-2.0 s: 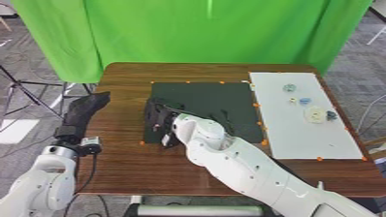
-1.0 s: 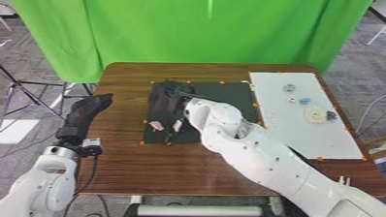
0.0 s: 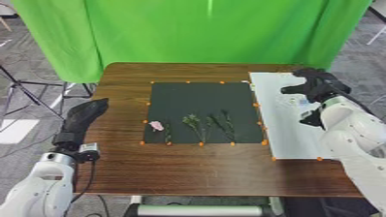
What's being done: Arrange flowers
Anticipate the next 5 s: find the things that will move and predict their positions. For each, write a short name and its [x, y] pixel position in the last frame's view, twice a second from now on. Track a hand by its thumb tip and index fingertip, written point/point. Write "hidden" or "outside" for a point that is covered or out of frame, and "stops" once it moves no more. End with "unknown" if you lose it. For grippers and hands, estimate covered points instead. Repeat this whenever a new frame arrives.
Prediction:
large white flower: hidden [315, 115] [315, 115] [314, 115] [254, 95] [184, 90] [154, 99] [158, 106] [163, 109] [166, 109] [168, 109]
left black-gloved robot hand: [102, 111]/[109, 102] [103, 113]/[110, 104] [104, 116]/[110, 108] [104, 117]/[110, 108] [97, 114]/[103, 105] [101, 108]/[108, 99] [108, 106]/[114, 96] [111, 106]/[119, 96] stops
right black-gloved robot hand: [281, 91]/[293, 74] [296, 106]/[309, 92] [302, 122]/[308, 109] [303, 122]/[305, 112] [250, 99]/[248, 90] [183, 94]/[179, 85] [153, 102]/[148, 94] [157, 110]/[152, 101] [161, 114]/[157, 105] [165, 113]/[160, 104] [174, 102]/[170, 90]

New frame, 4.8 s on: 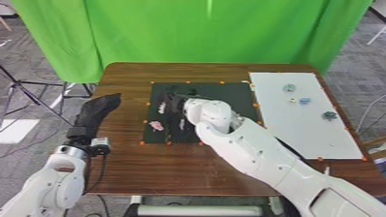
dark grey-blue flower: [329, 116] hidden hidden hidden hidden [330, 118] [314, 113] [240, 100] [195, 99] [188, 106] [183, 111]
left black-gloved robot hand: [113, 107]/[121, 98] [112, 109]/[119, 100] [111, 111]/[117, 102] [104, 112]/[110, 103] [93, 113]/[100, 104] [83, 114]/[89, 104] [82, 115]/[89, 106] [87, 113]/[94, 104] [93, 112]/[100, 104] [96, 113]/[103, 105] [98, 114]/[105, 106]
right black-gloved robot hand: [166, 113]/[160, 103] [185, 86]/[186, 69] [203, 59]/[211, 35] [236, 66]/[246, 43] [278, 96]/[289, 79] [321, 127]/[331, 115] [310, 117]/[314, 109] [240, 103]/[240, 95] [195, 102]/[194, 94] [188, 110]/[185, 102] [183, 115]/[180, 107]

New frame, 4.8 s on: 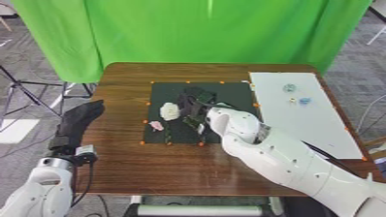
small white flower: [292, 101] [292, 101] [292, 101] hidden hidden hidden [292, 101] [292, 101] [282, 98] [242, 90] [208, 104]
right black-gloved robot hand: [183, 115]/[180, 107] [184, 115]/[181, 107] [185, 116]/[181, 108] [211, 101]/[210, 90] [243, 82]/[247, 68] [271, 88]/[277, 76] [287, 99]/[293, 90] [287, 104]/[291, 97] [280, 100]/[283, 94] [243, 93]/[246, 86] [209, 106]/[210, 99]

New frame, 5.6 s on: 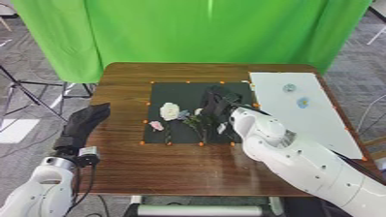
blue flower with yellow centre: [303, 102] [303, 102] [303, 102] [303, 102] [303, 102] [288, 94] [258, 92] [220, 108] [217, 115] [223, 112] [224, 111]
left black-gloved robot hand: [104, 117]/[110, 108] [104, 116]/[110, 108] [103, 117]/[110, 109] [103, 118]/[109, 110] [104, 118]/[110, 110] [104, 118]/[111, 110] [106, 119]/[112, 110] [109, 119]/[115, 110] [110, 119]/[117, 110] stops
right black-gloved robot hand: [201, 114]/[202, 107] [204, 110]/[201, 101] [249, 94]/[255, 83] [294, 79]/[309, 64] [294, 99]/[305, 88] [281, 96]/[289, 88] [254, 91]/[258, 85] [217, 107]/[218, 101] [214, 114]/[215, 107] [220, 112]/[220, 105] [222, 110]/[222, 103]

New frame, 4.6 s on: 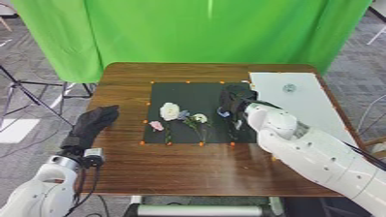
pale teal flower: [289, 88] [289, 88] [289, 88] [289, 88] hidden hidden [288, 89] [282, 95] [275, 100] [266, 107] [249, 115]
right black-gloved robot hand: [221, 112]/[221, 104] [222, 110]/[223, 102] [223, 108]/[224, 100] [228, 98]/[227, 85] [248, 92]/[251, 76] [275, 90]/[282, 75] [286, 96]/[291, 87] [281, 100]/[286, 92] [275, 105]/[280, 97] [266, 112]/[271, 104] [250, 120]/[255, 112]

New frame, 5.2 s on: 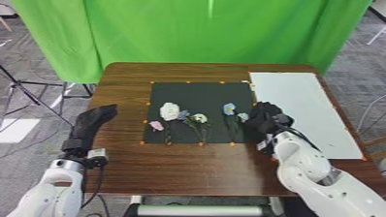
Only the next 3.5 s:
left black-gloved robot hand: [110, 119]/[117, 110] [111, 118]/[118, 109] [110, 116]/[117, 108] [110, 116]/[116, 107] [110, 115]/[116, 107] [110, 116]/[117, 108] [118, 126]/[119, 114] [113, 122]/[118, 114]
right black-gloved robot hand: [244, 123]/[250, 114] [239, 125]/[244, 114] [268, 98]/[262, 86] [293, 85]/[277, 71] [315, 94]/[287, 75] [329, 99]/[296, 77] [302, 103]/[268, 91] [300, 102]/[267, 93]

